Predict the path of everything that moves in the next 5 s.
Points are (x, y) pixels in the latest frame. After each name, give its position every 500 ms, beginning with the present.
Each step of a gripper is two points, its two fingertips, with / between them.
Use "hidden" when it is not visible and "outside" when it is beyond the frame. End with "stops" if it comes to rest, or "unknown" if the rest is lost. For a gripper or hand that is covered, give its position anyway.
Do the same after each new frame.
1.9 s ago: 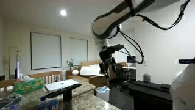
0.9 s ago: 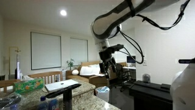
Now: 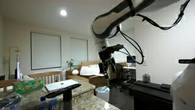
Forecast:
gripper: (114, 73)/(108, 78) (106, 75)/(93, 77) (104, 75)/(91, 76) (93, 77)/(77, 76) (83, 82)/(67, 79) (82, 82)/(66, 80) (68, 85)/(57, 80) (65, 89)/(59, 84) (61, 86)/(56, 83) (61, 92)/(55, 89) (62, 96)/(56, 92)

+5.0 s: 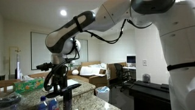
black remote control: (63, 91) (62, 89) (61, 86) (62, 83) (69, 77) (76, 72) (83, 75) (89, 79) (94, 85) (96, 92) (96, 95)
gripper: (62, 96)/(56, 92) (61, 98)/(57, 97) (58, 96)/(57, 96) (57, 92)/(56, 92) (63, 83)/(62, 82) (73, 78)/(72, 78) (82, 80)/(81, 80) (88, 86)/(87, 86) (91, 92)/(91, 91) (95, 99)/(95, 99) (93, 104)/(92, 104)

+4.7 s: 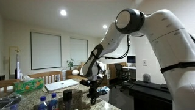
black remote control: (97, 94) (95, 96) (94, 98) (93, 99) (93, 100) (93, 102) (94, 103) (95, 104) (96, 105) stops
gripper: (95, 101)/(94, 101) (92, 105)/(92, 105) (91, 106)/(90, 106) (91, 107)/(91, 106) (92, 108)/(91, 107) (92, 108)/(92, 108) (93, 109)/(92, 109) (93, 109)/(92, 109) (94, 109)/(90, 108) (94, 108)/(89, 107) (90, 100)/(84, 97)

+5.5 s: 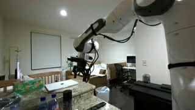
spray can with black cap: (68, 102) (68, 102) (68, 102) (68, 102) (68, 102) (68, 102) (68, 102) (67, 102) (65, 101) (75, 96) (84, 91)
gripper: (83, 81)/(75, 78) (65, 73)/(50, 72) (69, 78)/(54, 81) (70, 83)/(58, 84) (69, 91)/(60, 89) (73, 91)/(65, 89) (73, 93)/(65, 90) (72, 96)/(67, 95) (67, 95)/(62, 92) (71, 85)/(67, 82) (86, 79)/(81, 77)

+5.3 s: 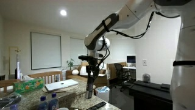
spray can with black cap: (90, 87) (96, 92) (101, 97) (101, 100) (100, 99) (99, 98) (98, 93) (95, 88) (95, 88) (95, 90) (96, 92)
gripper: (94, 81)/(89, 79) (100, 85)/(96, 84) (104, 90)/(100, 90) (103, 92)/(99, 92) (102, 91)/(99, 91) (102, 90)/(98, 90) (101, 88)/(97, 87) (98, 81)/(95, 81) (97, 83)/(94, 81) (97, 85)/(94, 84) (98, 87)/(95, 85)

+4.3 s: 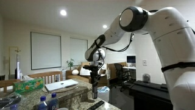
gripper: (97, 84)/(94, 83) (98, 86)/(95, 85) (97, 87)/(94, 85) (97, 88)/(94, 86) (97, 87)/(93, 85) (93, 82)/(88, 79) (73, 83)/(65, 79) outside/(49, 107) outside outside outside

